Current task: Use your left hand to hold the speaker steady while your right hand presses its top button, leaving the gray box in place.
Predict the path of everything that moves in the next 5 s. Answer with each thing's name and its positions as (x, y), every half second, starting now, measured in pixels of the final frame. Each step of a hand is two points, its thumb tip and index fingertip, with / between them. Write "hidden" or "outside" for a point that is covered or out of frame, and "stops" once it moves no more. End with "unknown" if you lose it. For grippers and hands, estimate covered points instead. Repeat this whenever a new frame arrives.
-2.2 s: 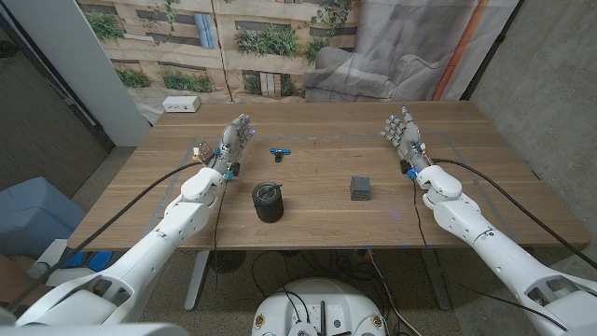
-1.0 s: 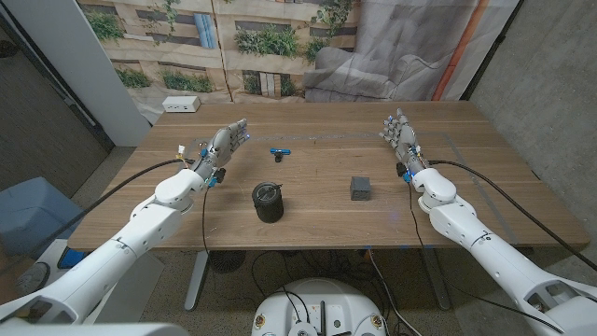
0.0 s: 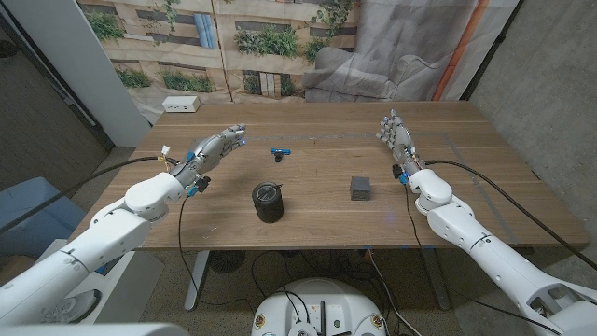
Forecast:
left robot hand: (242, 129)/(244, 125) (242, 140)/(244, 133) (241, 154)/(245, 142) (240, 168)/(246, 151) (240, 182)/(247, 160) (243, 194)/(251, 166) (248, 204)/(257, 171) (253, 213)/(265, 176) (258, 218)/(269, 180) (261, 220)/(272, 183) (264, 220)/(272, 185)
right robot hand: (393, 110)/(385, 118) (392, 110)/(386, 118) (389, 111)/(384, 119) (386, 112)/(381, 119) (382, 113)/(379, 120) (381, 115)/(377, 123) (380, 117)/(376, 125) (380, 120)/(376, 127) (379, 124)/(376, 130) (379, 129)/(376, 134) (380, 132)/(378, 137)

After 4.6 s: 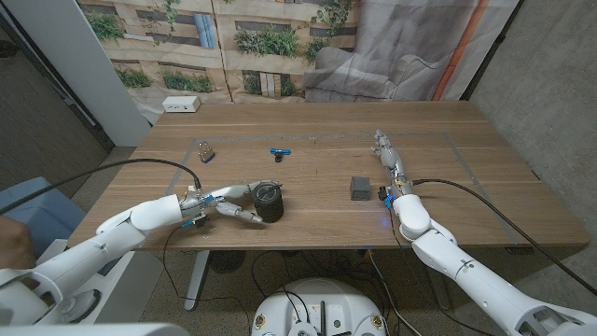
black cylindrical speaker: (268, 203) (268, 203) (269, 202) (272, 198) (274, 191) (275, 184) (277, 176) (279, 166) (284, 160) (292, 154) (303, 154)
left robot hand: (262, 220)/(272, 184) (264, 220)/(271, 185) (267, 219)/(271, 186) (272, 215)/(274, 183) (275, 208)/(274, 177) (277, 201)/(274, 170) (279, 194)/(274, 163) (281, 182)/(276, 154) (287, 174)/(281, 148) (296, 166)/(289, 144) (308, 163)/(300, 144)
right robot hand: (379, 130)/(376, 135) (380, 132)/(378, 137) (381, 135)/(380, 139) (381, 136)/(380, 141) (382, 135)/(381, 140) (383, 133)/(382, 139) (384, 132)/(382, 137) (384, 128)/(382, 134) (384, 126)/(382, 132) (387, 121)/(385, 128) (388, 119)/(389, 121)

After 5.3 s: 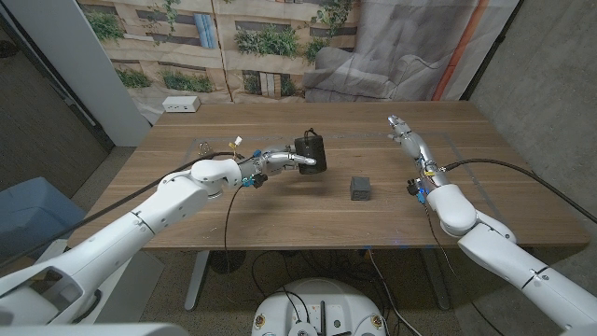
black cylindrical speaker: (311, 154) (321, 154) (327, 153) (329, 154) (329, 156) (330, 157) (331, 157) stops
left robot hand: (315, 162)/(307, 146) (327, 161)/(318, 148) (334, 157)/(325, 148) (336, 156)/(328, 150) (337, 158)/(328, 153) (338, 158)/(329, 156) (338, 158)/(330, 157) (338, 159)/(330, 158) stops
right robot hand: (389, 118)/(392, 117) (388, 120)/(395, 115) (383, 124)/(393, 115) (374, 128)/(387, 114) (363, 131)/(379, 116) (353, 134)/(371, 120) (345, 136)/(364, 123) (338, 139)/(359, 126) (333, 142)/(354, 128) stops

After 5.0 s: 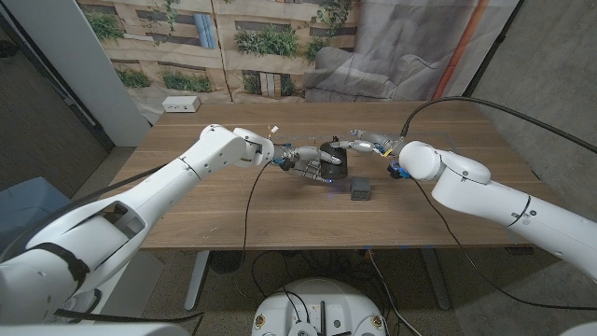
right robot hand: (331, 145)/(351, 132) (331, 147)/(352, 134) (332, 147)/(353, 135) (333, 147)/(354, 135) (334, 147)/(355, 137) (333, 147)/(354, 138) (332, 147)/(352, 138) (331, 146)/(351, 137) (329, 144)/(348, 135) (325, 137)/(342, 127) (325, 128)/(340, 118)

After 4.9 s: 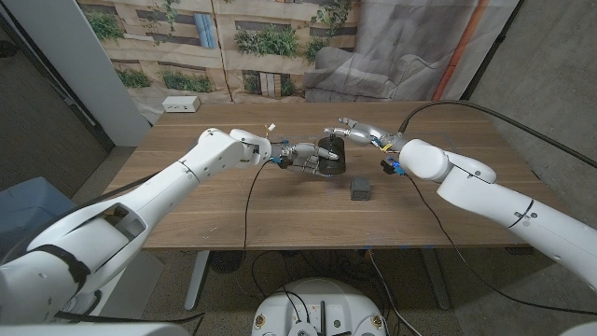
black cylindrical speaker: (331, 155) (325, 154) (318, 154) (311, 153) (305, 153) (299, 155) (294, 158) (290, 162) (290, 169) (291, 173) (292, 175)
left robot hand: (338, 158)/(329, 151) (331, 160)/(323, 148) (324, 162)/(317, 144) (317, 164)/(310, 143) (309, 166)/(304, 142) (303, 169)/(297, 142) (298, 174)/(292, 145) (295, 178)/(288, 149) (295, 184)/(288, 155) (295, 189)/(290, 160) (296, 191)/(290, 161)
right robot hand: (324, 130)/(339, 119) (331, 122)/(346, 114) (339, 114)/(352, 109) (345, 109)/(357, 109) (352, 105)/(360, 112) (366, 99)/(367, 111) (383, 101)/(378, 113) (391, 106)/(383, 118) (394, 112)/(385, 123) (395, 117)/(387, 129) (396, 120)/(388, 132)

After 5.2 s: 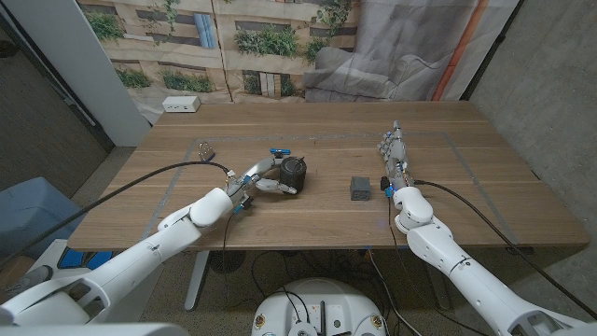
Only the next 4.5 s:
left robot hand: (296, 191)/(290, 161) (293, 193)/(288, 164) (292, 194)/(286, 166) (290, 193)/(285, 166) (290, 191)/(285, 166) (289, 193)/(285, 166) (287, 194)/(284, 164) (281, 189)/(282, 159) (276, 178)/(279, 152) (272, 165)/(273, 145)

